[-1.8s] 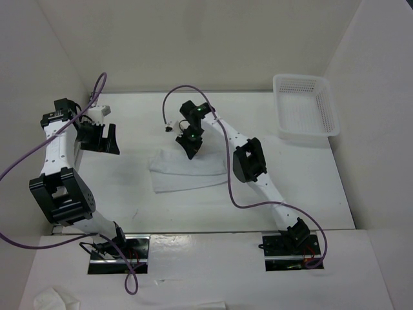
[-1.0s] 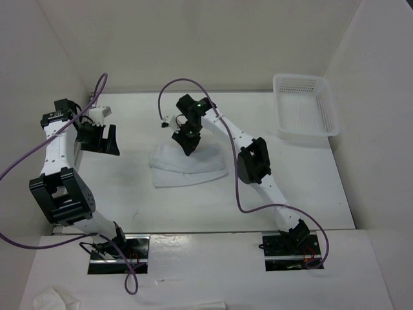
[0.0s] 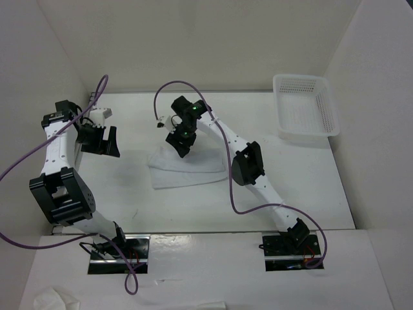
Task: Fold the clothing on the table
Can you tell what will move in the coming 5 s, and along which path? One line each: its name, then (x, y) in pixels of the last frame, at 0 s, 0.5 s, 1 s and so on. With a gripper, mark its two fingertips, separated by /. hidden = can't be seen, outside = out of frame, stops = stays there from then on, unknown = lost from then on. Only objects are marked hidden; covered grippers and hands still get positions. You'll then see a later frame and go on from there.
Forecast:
white cloth: (187, 167) (187, 167) (187, 167) (187, 167) (187, 167) (187, 167) (187, 168) (187, 169) (187, 173) (186, 183) (185, 189)
robot's left gripper: (103, 153)/(119, 155) (102, 154)/(119, 156) (135, 150)/(147, 154) (151, 143)/(162, 149) (152, 145)/(162, 150) (155, 147)/(163, 151) (162, 150)/(162, 150) (159, 151)/(159, 151) (165, 176)/(165, 176) (171, 205)/(171, 206) (180, 216)/(179, 227)
robot's right gripper: (181, 157)/(185, 150) (182, 160)/(185, 153) (189, 154)/(193, 148) (229, 137)/(235, 131) (243, 139)/(251, 133) stops

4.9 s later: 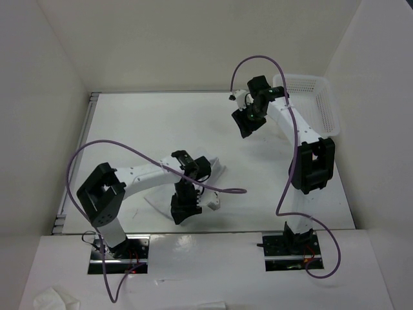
white cloth: (185, 189) (186, 189) (187, 189) (187, 189) (189, 181) (191, 169) (191, 162) (191, 158) (193, 155) (194, 150) (196, 147)
robot's left gripper: (179, 216)/(178, 224) (190, 193)/(192, 212) (130, 137)/(150, 146) (78, 150)/(102, 146) (77, 157)/(100, 151) (82, 156)/(104, 150) (84, 151)/(105, 145) (85, 152)/(106, 147) (87, 152)/(107, 146) (99, 144)/(118, 141) (130, 145)/(147, 146)
robot's right gripper: (243, 137)/(251, 131) (242, 139)/(251, 132) (204, 167)/(212, 153) (193, 201)/(197, 184) (192, 196)/(198, 180) (199, 173)/(208, 160) (187, 161)/(197, 149) (187, 154)/(198, 143) (188, 151)/(200, 140) (193, 142)/(206, 133) (195, 125)/(209, 115)

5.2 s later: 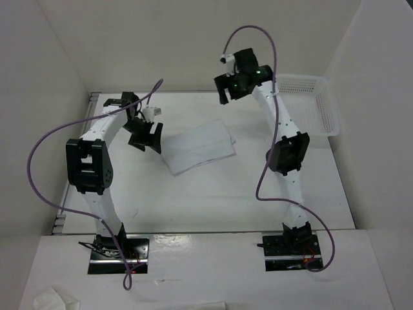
white cloth: (196, 147) (196, 147) (197, 147) (198, 147) (199, 147) (196, 147) (193, 146) (190, 146) (187, 147) (184, 149) (184, 150)
robot's left gripper: (146, 150)/(160, 152) (150, 148)/(160, 150) (158, 146)/(164, 147) (164, 146)/(164, 146) (164, 146)/(164, 146) (164, 146)/(164, 146) (164, 147)/(164, 147) (163, 147)/(163, 147) (163, 148)/(163, 148) (163, 148)/(163, 148) (159, 149)/(164, 149)
robot's right gripper: (220, 103)/(236, 97) (227, 133)/(242, 128) (227, 138)/(241, 133) (227, 138)/(240, 133) (225, 139)/(235, 135) (230, 136)/(230, 136) (220, 120)/(220, 120) (197, 133)/(197, 133) (188, 131)/(188, 131) (177, 134)/(177, 134) (160, 158)/(167, 148)

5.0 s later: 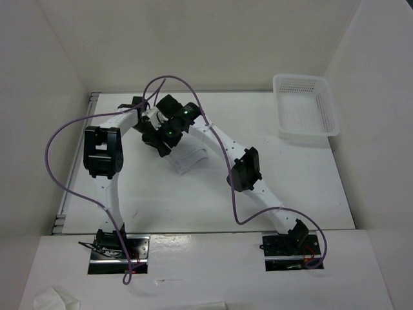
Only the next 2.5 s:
robot's left gripper: (161, 149)/(164, 149) (92, 126)/(107, 121) (75, 135)/(98, 131) (72, 152)/(98, 147) (75, 160)/(100, 155) (73, 159)/(99, 153)
robot's right gripper: (161, 156)/(168, 146) (174, 151)/(184, 137) (281, 126)/(307, 123) (315, 143)/(342, 151) stops

